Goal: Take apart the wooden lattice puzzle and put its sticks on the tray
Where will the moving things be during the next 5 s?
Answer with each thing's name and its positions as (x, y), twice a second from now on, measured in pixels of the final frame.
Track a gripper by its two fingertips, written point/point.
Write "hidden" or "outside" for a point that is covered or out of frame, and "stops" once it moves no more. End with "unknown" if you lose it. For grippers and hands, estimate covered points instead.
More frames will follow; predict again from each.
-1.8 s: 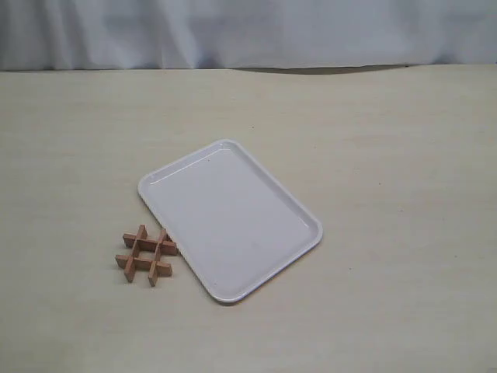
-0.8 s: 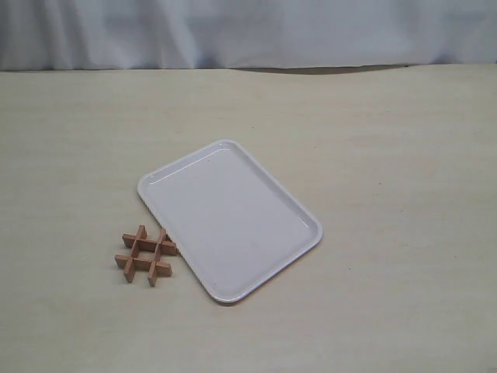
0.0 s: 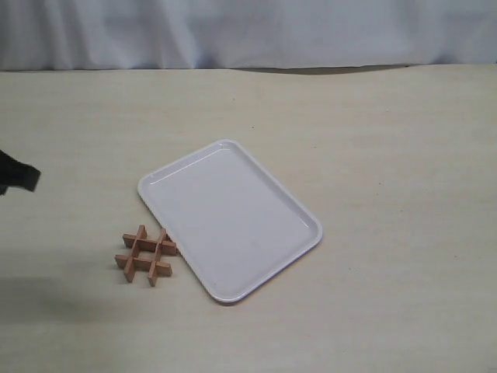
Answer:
notched wooden stick: (135, 253) (135, 253) (135, 253) (135, 253) (135, 253) (139, 254) (143, 255) (142, 208) (181, 156) (229, 167) (192, 184)
notched wooden stick: (150, 244) (150, 244) (150, 244) (150, 244) (150, 244) (155, 247) stops
robot's left gripper: (5, 185)/(5, 185) (97, 267)/(97, 267) (108, 275)/(138, 292) (112, 262)/(139, 275) (112, 275)/(135, 287) (122, 266)/(145, 277) (129, 273)/(133, 274) (118, 254)/(122, 255) (171, 163)/(174, 165) (237, 187)/(240, 188) (188, 192)/(192, 193)

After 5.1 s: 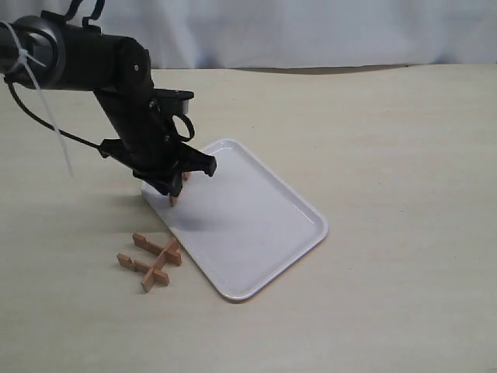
notched wooden stick: (160, 264) (160, 264) (160, 264) (160, 264) (160, 264) (160, 264) (160, 264) (160, 264) (162, 263) (147, 252) (143, 253)
notched wooden stick: (143, 269) (143, 269) (143, 269) (143, 269) hidden hidden hidden hidden hidden hidden (133, 253)
notched wooden stick: (157, 249) (157, 249) (157, 249) (157, 249) (157, 249) (157, 249) (157, 249) (157, 249) (158, 248) (145, 236) hidden
robot's left gripper: (173, 192)/(181, 194) (150, 183)/(185, 192) (94, 200)/(133, 217) (110, 285)/(147, 314) (133, 281)/(168, 307) (139, 276)/(164, 296) (132, 269)/(159, 286) (137, 274)/(163, 290) (142, 270)/(167, 286) (153, 275)/(156, 277) (159, 247)/(163, 249)

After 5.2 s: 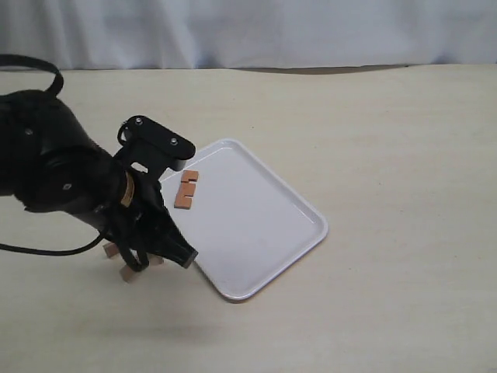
white tray: (235, 218) (235, 218) (235, 218) (235, 218) (235, 218) (238, 217) (245, 215) stops
notched wooden stick: (186, 190) (186, 190) (186, 190) (186, 190) (186, 190) (190, 188) (196, 185) (196, 185) hidden hidden hidden
notched wooden stick: (143, 255) (143, 255) (143, 255) (143, 255) (139, 250) (134, 244) hidden (175, 198) (254, 202) stops
notched wooden stick: (133, 253) (133, 253) (133, 253) (133, 253) (132, 250) (132, 246) hidden (137, 240) stops
robot's left gripper: (153, 233)/(156, 235) (164, 278)/(166, 281) (148, 269)/(169, 278) (152, 255)/(187, 263) (147, 263)/(182, 269) (152, 258)/(155, 258) (144, 253)/(147, 254) (163, 230)/(166, 231) (245, 228)/(247, 229) (247, 218)/(249, 218) (202, 204)/(252, 210)

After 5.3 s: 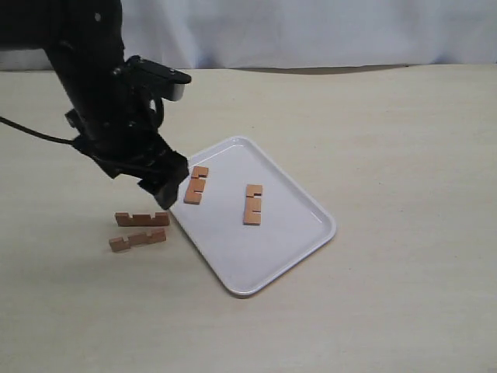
notched wooden stick: (137, 240) (137, 240) (137, 240) (137, 240) (137, 240) (141, 254) (140, 255) (138, 258) (144, 253) (211, 191) (226, 189)
robot's left gripper: (125, 175)/(172, 204) (105, 224)/(134, 271) (119, 207)/(145, 256) (122, 234)/(148, 280) (128, 239)/(143, 268) (127, 257)/(128, 261) (128, 241)/(143, 268) (133, 248)/(151, 273) (135, 253)/(146, 269) (210, 187)/(226, 200) (223, 181)/(240, 188)

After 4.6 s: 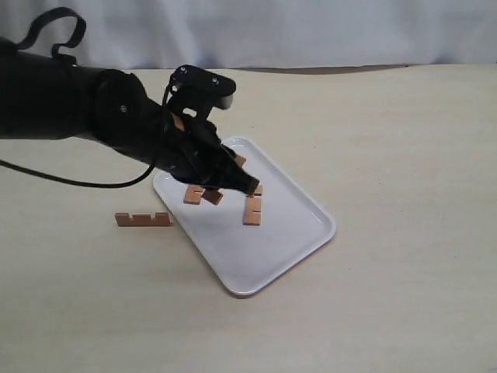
notched wooden stick: (224, 179) (227, 192) (226, 196) stops
robot's left gripper: (221, 170)/(239, 179) (222, 183)/(239, 191) (205, 163)/(244, 187) (143, 162)/(167, 205) (115, 221)/(132, 264) (135, 193)/(163, 225) (138, 192)/(164, 224) (140, 199)/(168, 229) (139, 209)/(167, 239) (150, 220)/(151, 221) (143, 209)/(143, 209)

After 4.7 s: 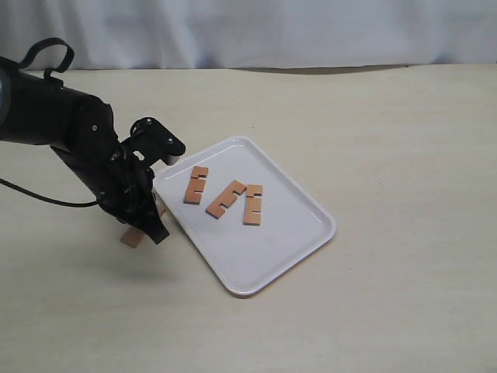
notched wooden stick: (144, 225) (144, 225) (144, 225) (144, 225) (144, 225) (185, 214) (240, 199) (281, 217) (287, 232) stops
robot's left gripper: (147, 219)/(147, 219) (141, 209)/(143, 210) (119, 216)/(149, 232) (111, 234)/(140, 251) (113, 238)/(143, 254) (121, 239)/(138, 248) (166, 195)/(184, 205) (268, 236)/(285, 248) (235, 185)/(260, 211) outside outside

